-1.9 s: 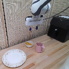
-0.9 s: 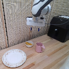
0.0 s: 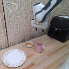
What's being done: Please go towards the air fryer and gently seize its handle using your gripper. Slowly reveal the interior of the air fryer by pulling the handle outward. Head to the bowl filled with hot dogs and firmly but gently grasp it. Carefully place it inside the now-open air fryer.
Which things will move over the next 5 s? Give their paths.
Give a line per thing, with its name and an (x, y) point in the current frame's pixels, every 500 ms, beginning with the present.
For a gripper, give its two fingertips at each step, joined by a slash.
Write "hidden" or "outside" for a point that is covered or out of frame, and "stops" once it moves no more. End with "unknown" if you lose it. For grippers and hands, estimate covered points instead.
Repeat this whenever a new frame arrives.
black air fryer basket: (59, 33) (59, 33) (59, 33) (59, 33) (59, 33) (59, 33) (59, 33) (59, 33) (58, 33) (57, 34) (56, 34)
gripper: (43, 31)/(37, 30) (45, 31)/(41, 30) (49, 33)/(45, 31) (53, 33)/(49, 31) (57, 32)/(52, 30) (58, 33)/(54, 31) (57, 33)/(55, 32) (57, 34)/(55, 33) (56, 34)/(53, 34) (54, 35)/(51, 34) (52, 35)/(50, 35)

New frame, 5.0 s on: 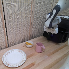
black air fryer basket: (56, 34) (55, 35) (54, 36) stops
gripper: (52, 35)/(50, 35) (51, 36)/(49, 36) (50, 38)/(48, 37) (50, 38)/(47, 37) (51, 35)/(46, 34) (49, 31)/(43, 31) (44, 31)/(38, 31) (41, 33)/(35, 33) (39, 37)/(33, 37) (37, 40)/(32, 41) (36, 42)/(31, 43)

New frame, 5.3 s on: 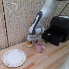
white bowl with hot dogs: (29, 44) (30, 43) (30, 42) (32, 36) (35, 29) (38, 25) (43, 24) (48, 26) (51, 29) (52, 33) (52, 35)
gripper: (37, 43)/(32, 44) (35, 44)/(33, 44) (34, 42)/(34, 42) (37, 36)/(36, 36) (39, 29)/(39, 29) (42, 25)/(42, 25) (47, 25)/(47, 25) (52, 26)/(52, 26) (56, 30)/(56, 30) (57, 34)/(56, 34) (57, 36)/(56, 36)

